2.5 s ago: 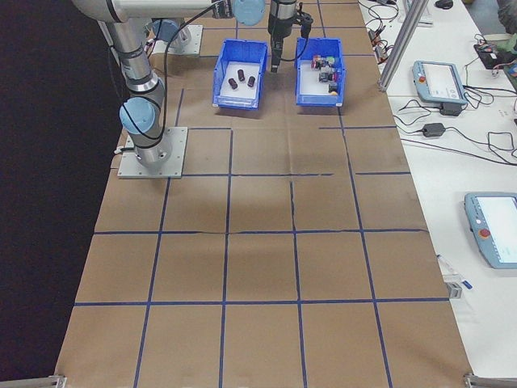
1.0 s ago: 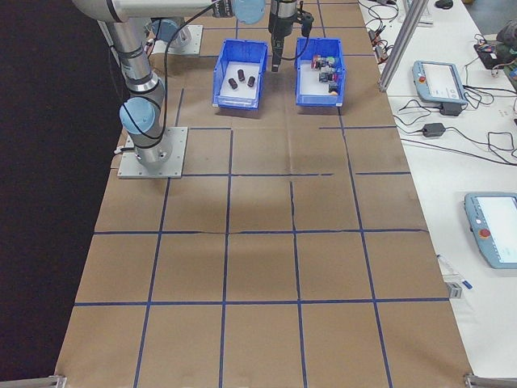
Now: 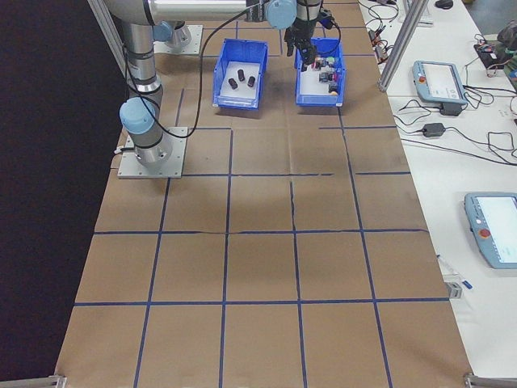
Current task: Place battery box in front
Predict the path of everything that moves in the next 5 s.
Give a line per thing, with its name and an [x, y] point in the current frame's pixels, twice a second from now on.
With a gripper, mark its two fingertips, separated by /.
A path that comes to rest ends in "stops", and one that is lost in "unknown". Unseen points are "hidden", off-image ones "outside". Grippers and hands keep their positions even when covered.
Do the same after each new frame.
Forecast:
blue bin with black batteries: [240, 74] [240, 74] [240, 74] [240, 74] [240, 74] [240, 74] [240, 73] [243, 70] [251, 66] [273, 59] [295, 51]
blue bin with colored buttons: [320, 72] [320, 72] [320, 72] [320, 72] [320, 72] [320, 72] [322, 72] [332, 72] [336, 78] [328, 97] [320, 117]
left gripper: outside outside [238, 33]/[219, 27] [233, 42]/[213, 39] [230, 50]/[210, 48] [229, 57]/[210, 56] [228, 61]/[212, 61] [227, 58]/[219, 58] [233, 53]/[230, 53] [252, 46]/[249, 46] [272, 38]/[269, 38]
right gripper: [305, 68]/[289, 56] [314, 52]/[292, 46] [319, 44]/[294, 43] [316, 51]/[292, 50] [312, 56]/[292, 55] [306, 58]/[294, 58] [304, 60]/[297, 60] [311, 59]/[306, 59] [313, 64]/[310, 64] [304, 82]/[300, 82] [294, 101]/[290, 101]

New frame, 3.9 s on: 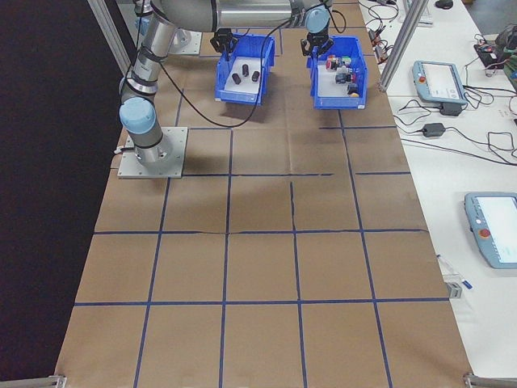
blue bin with black batteries: [245, 69] [266, 61] [288, 53] [306, 50] [312, 59] [317, 67] [319, 72] stops
blue bin with colored buttons: [338, 72] [330, 92] [322, 111] [311, 126] [291, 126] [272, 127] [259, 121] [254, 110] [250, 99] [249, 92] [248, 85]
left gripper: [227, 56]/[224, 56] [247, 48]/[243, 48] [266, 40]/[263, 40] [283, 36]/[279, 36] [288, 46]/[285, 46] [294, 56]/[291, 56] [299, 56]/[293, 55] [303, 44]/[290, 42] [307, 32]/[288, 29] outside outside
right gripper: [316, 58]/[313, 58] [306, 77]/[303, 77] [297, 95]/[293, 95] [285, 109]/[281, 109] [265, 110]/[261, 110] [246, 110]/[242, 110] [234, 105]/[230, 105] [230, 95]/[225, 95] [225, 84]/[221, 84] [226, 78]/[222, 78] [228, 72]/[223, 72]

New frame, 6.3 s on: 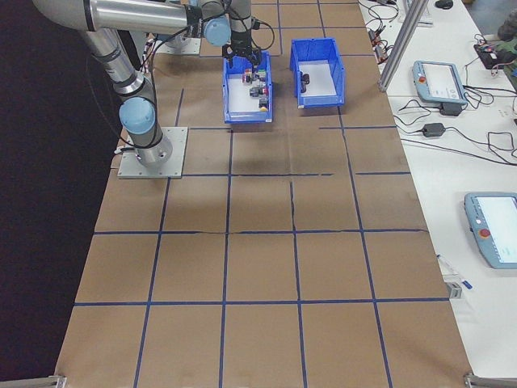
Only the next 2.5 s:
right gripper: [254, 70]/[230, 66] [268, 72]/[252, 63] [280, 73]/[273, 61] [282, 76]/[279, 65] [283, 79]/[283, 69] [283, 82]/[284, 71]

